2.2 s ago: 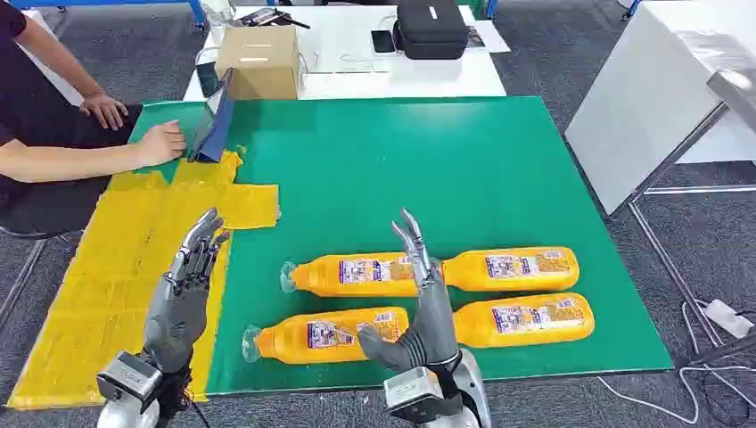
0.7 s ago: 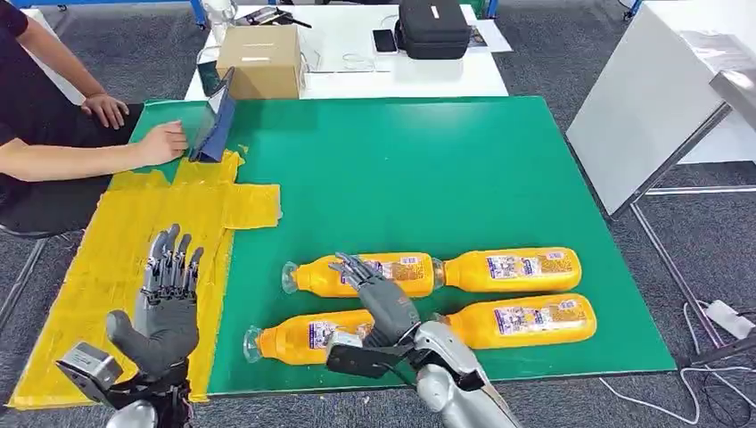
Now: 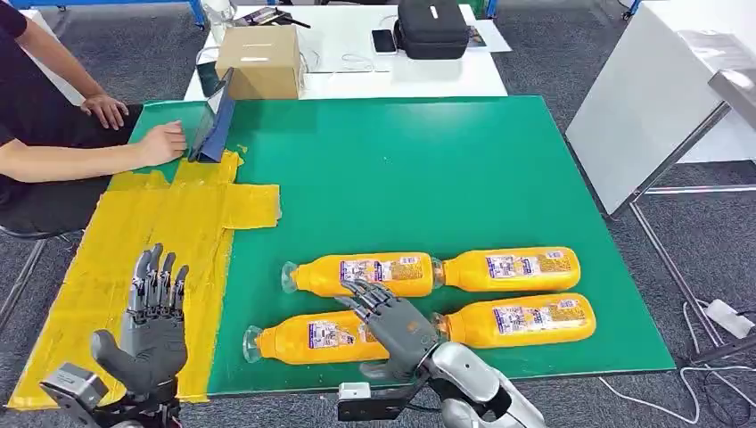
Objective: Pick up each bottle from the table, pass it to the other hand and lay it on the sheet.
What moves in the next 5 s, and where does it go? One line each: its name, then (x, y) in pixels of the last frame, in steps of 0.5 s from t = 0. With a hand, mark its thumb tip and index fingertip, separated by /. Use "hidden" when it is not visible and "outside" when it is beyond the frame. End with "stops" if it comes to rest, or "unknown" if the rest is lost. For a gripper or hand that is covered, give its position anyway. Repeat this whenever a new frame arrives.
orange detergent bottle: (331, 337) (327, 334) (323, 333) (312, 340) (293, 328) (283, 299) (260, 314) (219, 327) (194, 303) (169, 279) (184, 305)
left robot hand: (100, 336)/(142, 253) (97, 330)/(140, 248) (93, 324)/(136, 244) (72, 322)/(111, 246) (41, 333)/(61, 263) (141, 341)/(143, 264) (211, 373)/(197, 276) (221, 362)/(198, 265) (217, 328)/(193, 247) (214, 294)/(187, 229) (220, 325)/(228, 262)
right robot hand: (363, 369)/(338, 298) (357, 361)/(339, 299) (351, 355)/(339, 302) (344, 358)/(330, 313) (335, 372)/(325, 309) (314, 371)/(326, 285) (298, 381)/(300, 298) (292, 379)/(285, 301) (338, 327)/(336, 254) (384, 274)/(386, 208) (405, 257)/(411, 190)

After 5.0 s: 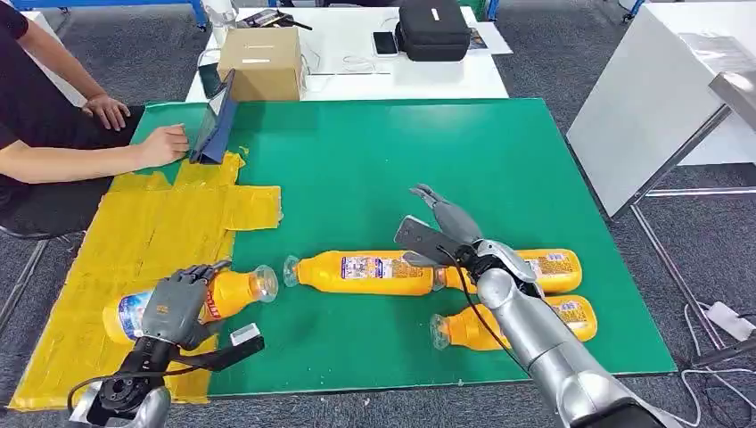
orange detergent bottle: (184, 305) (171, 308) (169, 303) (169, 303) (155, 302) (87, 300) (19, 298) (48, 190) (210, 45) (282, 59) (285, 65)
orange detergent bottle: (360, 272) (362, 272) (364, 271) (342, 253) (315, 244) (266, 271) (217, 298) (204, 310) (206, 306) (172, 289) (189, 325)
orange detergent bottle: (508, 270) (509, 270) (512, 272) (522, 273) (530, 274) stops
left robot hand: (220, 325)/(228, 262) (213, 338)/(219, 276) (214, 343)/(213, 266) (128, 320)/(157, 243) (73, 304)/(122, 227) (136, 319)/(163, 237) (200, 334)/(204, 247) (214, 342)/(206, 267) (229, 335)/(215, 264) (225, 310)/(204, 249) (256, 350)/(250, 284)
right robot hand: (405, 257)/(411, 190) (383, 274)/(378, 216) (369, 296)/(353, 248) (359, 289)/(346, 236) (342, 289)/(331, 230) (293, 317)/(285, 251) (244, 344)/(238, 272) (231, 355)/(228, 280) (251, 349)/(245, 270) (332, 322)/(320, 240) (446, 311)/(432, 225)
human hand on the left: (182, 125)/(188, 137) (181, 124)/(187, 136) (183, 123)/(190, 135) (126, 222)/(145, 212) (74, 299)/(100, 275) (45, 287)/(55, 281) (15, 274)/(11, 287) (47, 184)/(75, 224) (241, 69)/(255, 79) (295, 73)/(307, 81) (283, 69)/(298, 80)

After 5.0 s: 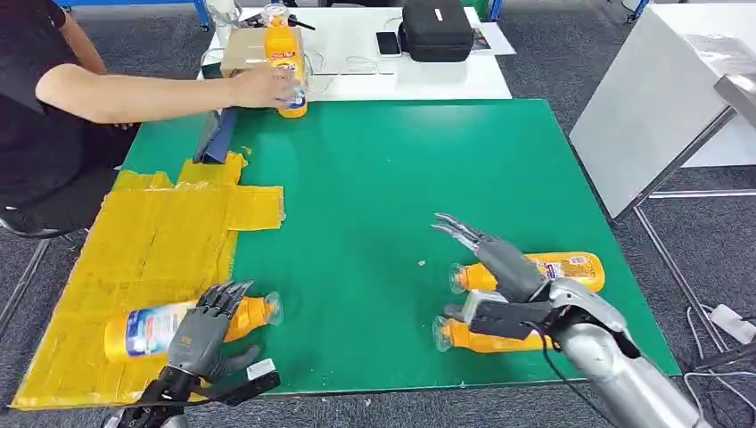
orange detergent bottle: (285, 65) (285, 65) (285, 65) (285, 65) (285, 65) (285, 65) (285, 65) (285, 65) (285, 65) (269, 82) (268, 74)
orange detergent bottle: (189, 325) (188, 322) (188, 314) (188, 314) (159, 315) (85, 316) (74, 279) (155, 186) (236, 92) (259, 101) (261, 93)
orange detergent bottle: (520, 325) (520, 325) (520, 325) (520, 325) (520, 325) (520, 325) (520, 326) (520, 327) (520, 329) (503, 322) (412, 270)
orange detergent bottle: (530, 274) (530, 274) (530, 274) (530, 274) (530, 274) (530, 274) (530, 274) (529, 273) (528, 272) (507, 267) (511, 266)
left robot hand: (256, 350)/(250, 284) (242, 363)/(234, 285) (166, 332)/(197, 260) (124, 338)/(181, 248) (108, 345)/(174, 247) (98, 347)/(166, 249) (91, 346)/(160, 249) (89, 340)/(159, 244) (87, 333)/(158, 240) (108, 310)/(178, 223) (170, 314)/(205, 229)
right robot hand: (446, 311)/(432, 225) (520, 395)/(493, 306) (529, 382)/(506, 297) (531, 353)/(516, 279) (533, 361)/(519, 295) (543, 378)/(529, 307) (549, 383)/(536, 312) (547, 370)/(537, 307) (546, 357)/(539, 301) (515, 348)/(519, 301) (416, 323)/(440, 271)
human hand on the left: (283, 69)/(298, 80) (83, 151)/(102, 160) (84, 170)/(99, 195) (87, 221)/(124, 226) (106, 310)/(137, 304) (63, 294)/(64, 324) (72, 253)/(60, 298) (156, 173)/(158, 203) (241, 92)/(256, 109) (270, 97)/(282, 111) (271, 88)/(286, 101)

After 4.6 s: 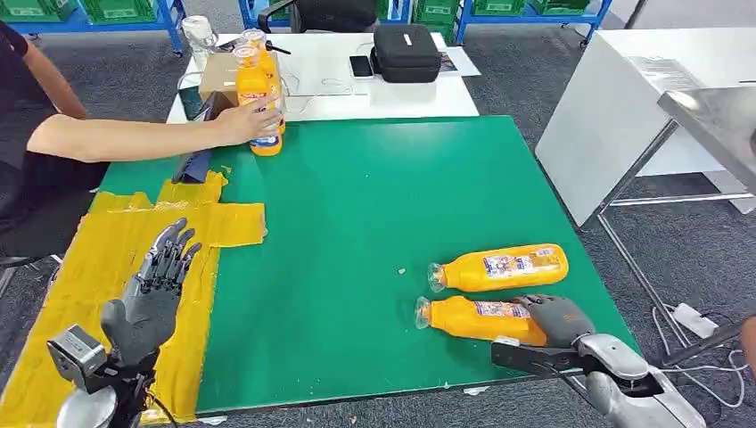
orange detergent bottle: (265, 86) (269, 71) (269, 69) (269, 69) (269, 69) (269, 69) (272, 69) stops
orange detergent bottle: (259, 103) (261, 91) (260, 87) (260, 87) (260, 87) (260, 87) (263, 86) stops
orange detergent bottle: (499, 320) (390, 258) (307, 213) (227, 266) (229, 281) (236, 287) (246, 281) (219, 284) (192, 287) (184, 280) (181, 272)
orange detergent bottle: (502, 268) (514, 266) (515, 266) stops
left robot hand: (112, 305)/(181, 220) (184, 316)/(211, 232) (262, 318)/(249, 215) (262, 310)/(234, 209) (262, 325)/(248, 223) (269, 328)/(254, 260) (257, 312)/(240, 249) (240, 309)/(233, 246) (222, 306)/(226, 242) (205, 279)/(214, 216) (189, 247)/(200, 184)
right robot hand: (508, 345)/(514, 300) (393, 317)/(422, 264) (318, 281)/(351, 227) (253, 339)/(274, 275) (255, 355)/(274, 291) (267, 345)/(279, 287) (391, 326)/(402, 245) (470, 295)/(478, 215) (549, 263)/(554, 185) (586, 279)/(582, 204) (612, 307)/(598, 237)
human hand on the left: (269, 99)/(281, 112) (272, 85)/(287, 98) (68, 163)/(80, 174) (78, 183)/(87, 206) (90, 176)/(93, 193) (86, 180)/(91, 199) (87, 181)/(92, 200) (91, 181)/(95, 200) (94, 181)/(99, 200) (90, 171)/(94, 187) (84, 158)/(88, 171)

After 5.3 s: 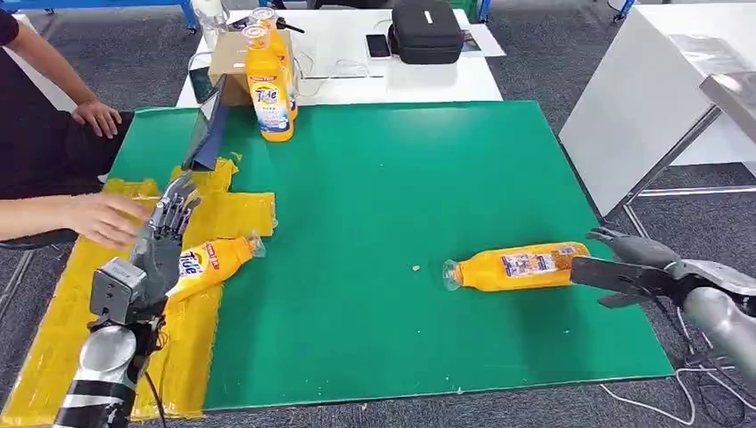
orange detergent bottle: (181, 272) (131, 278) (57, 288) hidden (224, 109) (261, 103) (258, 104) stops
orange detergent bottle: (521, 267) (519, 271) (506, 268) (429, 248) (318, 241) (291, 248) (290, 253) (288, 258) (243, 276) (177, 300) (177, 303)
left robot hand: (148, 236)/(187, 174) (145, 228)/(185, 170) (155, 234)/(186, 171) (192, 270)/(200, 186) (225, 293)/(206, 193) (225, 294)/(191, 191) (229, 302)/(196, 198) (233, 310)/(200, 206) (233, 321)/(199, 213) (230, 332)/(194, 228) (233, 333)/(195, 254)
right robot hand: (600, 301)/(587, 234) (549, 299)/(539, 242) (526, 298)/(517, 247) (451, 288)/(455, 235) (341, 289)/(353, 232) (313, 299)/(329, 240) (310, 304)/(327, 243) (308, 309)/(325, 245) (277, 324)/(287, 258) (233, 343)/(233, 276) (231, 343)/(236, 277)
human hand on the left: (130, 201)/(152, 215) (128, 280)/(139, 282) (53, 261)/(44, 306) outside (216, 106)/(246, 114) (221, 111)/(261, 116) (173, 141)/(196, 150) (125, 171)/(131, 185) (96, 190)/(93, 206) (93, 189)/(94, 202) (86, 182)/(97, 194)

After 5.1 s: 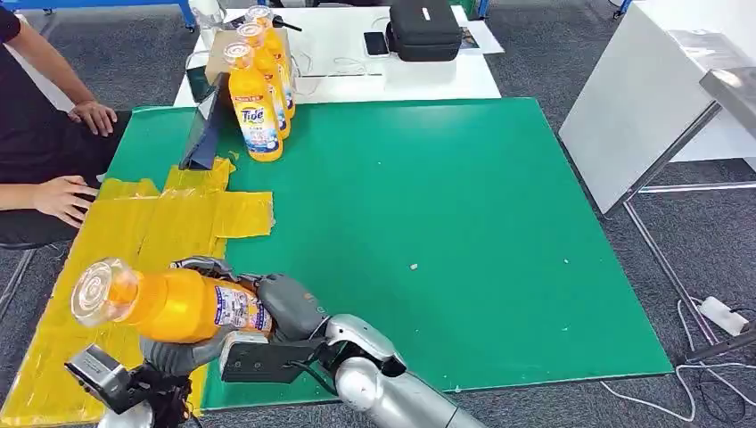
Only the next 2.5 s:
orange detergent bottle: (177, 304) (198, 288) (202, 274) (196, 279) (204, 283) (201, 260)
left robot hand: (234, 333)/(195, 259) (249, 311)/(215, 245) (240, 298)/(222, 232) (217, 309)/(225, 243) (224, 314)/(237, 255) (222, 298)/(233, 234)
right robot hand: (230, 343)/(236, 277) (241, 332)/(242, 262) (300, 310)/(300, 234) (387, 281)/(390, 199) (399, 269)/(403, 186) (396, 265)/(399, 182)
human hand on the right: (73, 119)/(96, 134) (75, 120)/(97, 134) (76, 121)/(98, 135) (77, 121)/(99, 135) (82, 123)/(105, 138) (87, 125)/(110, 141)

